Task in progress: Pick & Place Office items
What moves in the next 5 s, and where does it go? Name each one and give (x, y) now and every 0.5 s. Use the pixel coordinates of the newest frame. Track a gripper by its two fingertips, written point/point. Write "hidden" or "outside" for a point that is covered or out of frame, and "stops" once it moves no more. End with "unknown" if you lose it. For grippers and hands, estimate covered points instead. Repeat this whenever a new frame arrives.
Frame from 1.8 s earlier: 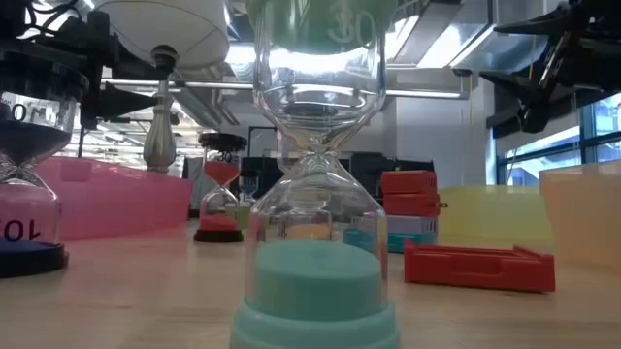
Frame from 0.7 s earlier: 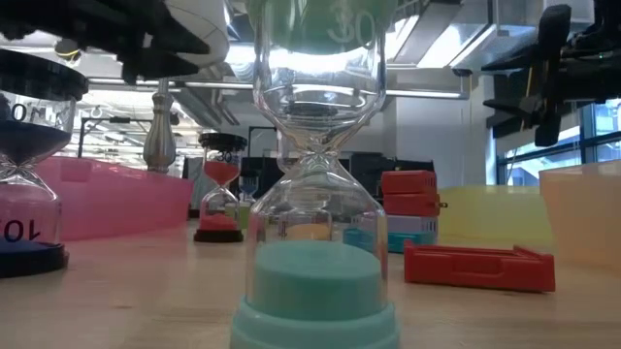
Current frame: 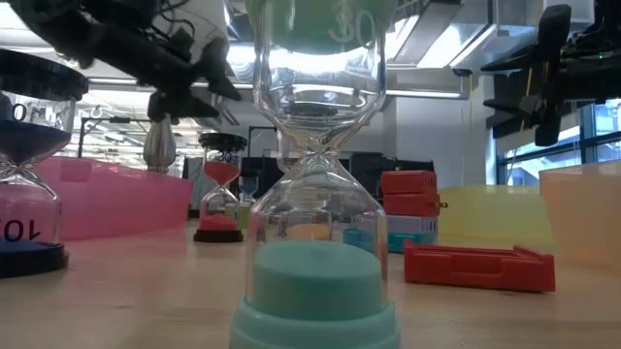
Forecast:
small light-blue sand hourglass: (248, 197) (248, 197) (248, 197) (248, 197) (248, 197) (248, 197) (248, 197) (248, 197) (251, 179) (255, 162) (193, 122)
robot's left gripper: (221, 115)/(243, 100) (250, 127)/(275, 120) (244, 145)/(272, 139) (238, 150)/(265, 149) (238, 159)/(266, 159) (227, 171)/(261, 170) (232, 175)/(265, 176) (234, 184)/(266, 184) (241, 184)/(263, 184) (248, 157)/(269, 155) (204, 102)/(225, 97)

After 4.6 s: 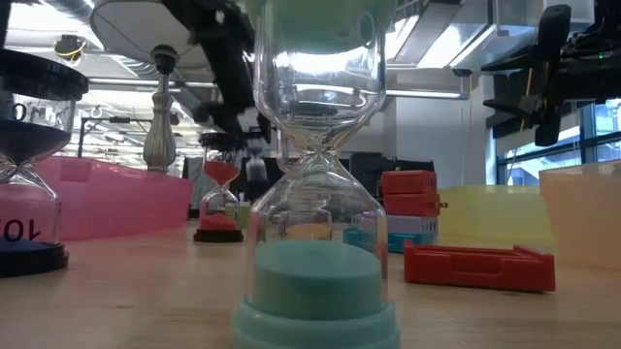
small light-blue sand hourglass: (255, 158) (177, 114) (109, 120) (89, 158) (93, 185) (95, 192) stops
robot's left gripper: (248, 145)/(268, 142) (181, 96)/(202, 92) (109, 109)/(135, 112) (83, 155)/(114, 157) (86, 169)/(118, 170) (85, 170)/(119, 173) (95, 141)/(137, 145) (174, 87)/(203, 80) (250, 90)/(277, 71) (276, 72)/(281, 44) (229, 107)/(227, 97)

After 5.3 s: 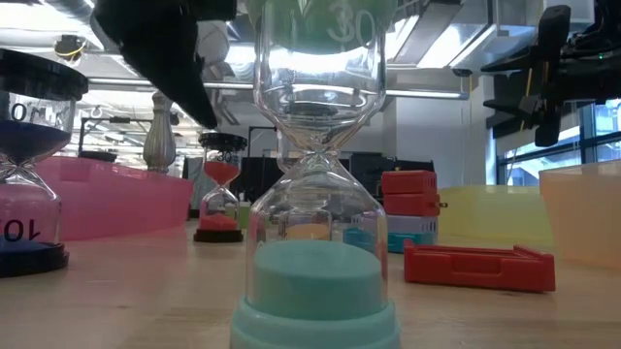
red sand hourglass: (220, 188) (220, 188) (225, 173) (216, 154) (167, 125) (144, 161) (136, 180) (135, 188) stops
robot's left gripper: (214, 130)/(213, 129) (220, 161)/(229, 157) (226, 165)/(235, 160) (236, 118)/(252, 106) (162, 113)/(180, 110) (136, 146)/(159, 146) (131, 164)/(155, 163) (131, 163)/(159, 161) (132, 162)/(160, 160) (128, 159)/(167, 157) (168, 82)/(205, 60)

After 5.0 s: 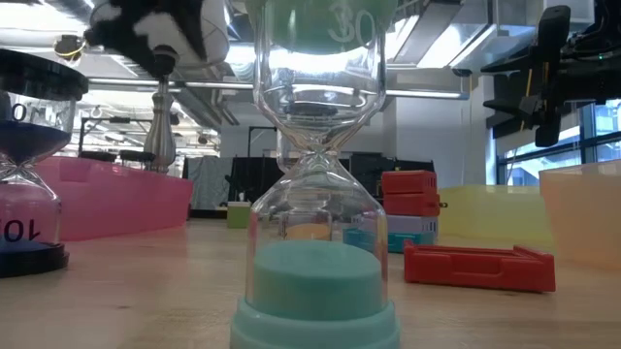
white sand hourglass: hidden hidden hidden hidden hidden hidden hidden hidden (111, 116) (52, 135) (43, 160)
robot's left gripper: (168, 82)/(205, 60) outside outside outside outside outside outside (69, 64)/(98, 63) (96, 91)/(115, 95) (38, 120)/(62, 128) (28, 140)/(54, 150)

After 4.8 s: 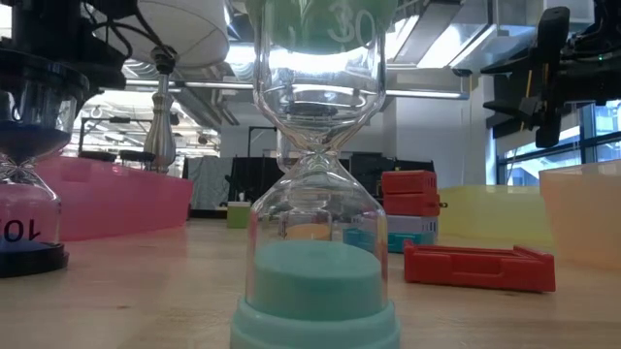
white sand hourglass: (39, 149) (49, 175) (60, 189) stops
robot's left gripper: (30, 134)/(56, 144) (36, 147)/(62, 157) (44, 150)/(72, 161) (51, 137)/(83, 148) (122, 88)/(155, 86) (210, 76)/(232, 60) (229, 29)/outside outside outside outside (68, 33)/outside

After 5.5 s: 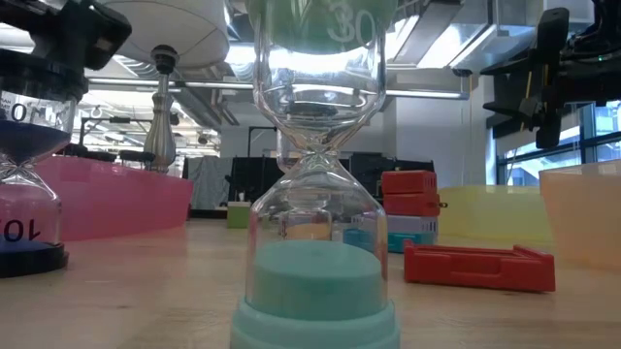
dark-blue 10-minute hourglass: (18, 165) (19, 165) (33, 166) (65, 169) (82, 171) (82, 171) (85, 171) (100, 172) (112, 169) (122, 163) (128, 159)
robot's left gripper: (75, 104)/outside (85, 112)/outside (92, 106)/outside (115, 111)/(18, 65) (112, 109)/outside (113, 119)/(4, 73) (124, 146)/(29, 118) (161, 158)/(75, 123) (174, 148)/(94, 114) (170, 140)/(116, 114) (183, 98)/(155, 77)

